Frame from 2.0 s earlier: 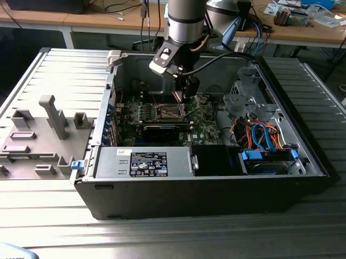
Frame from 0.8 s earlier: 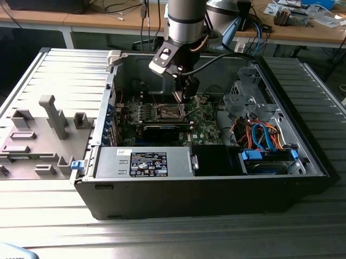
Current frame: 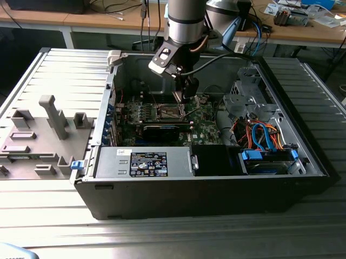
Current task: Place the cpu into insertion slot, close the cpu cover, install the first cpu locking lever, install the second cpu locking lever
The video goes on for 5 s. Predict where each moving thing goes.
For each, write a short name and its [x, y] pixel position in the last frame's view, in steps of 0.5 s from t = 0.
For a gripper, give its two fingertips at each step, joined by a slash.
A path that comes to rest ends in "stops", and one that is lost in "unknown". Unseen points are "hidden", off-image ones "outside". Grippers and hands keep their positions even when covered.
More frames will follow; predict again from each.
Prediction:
gripper: [184, 103]/[179, 93] [184, 104]/[180, 94] [180, 105]/[176, 95] stops

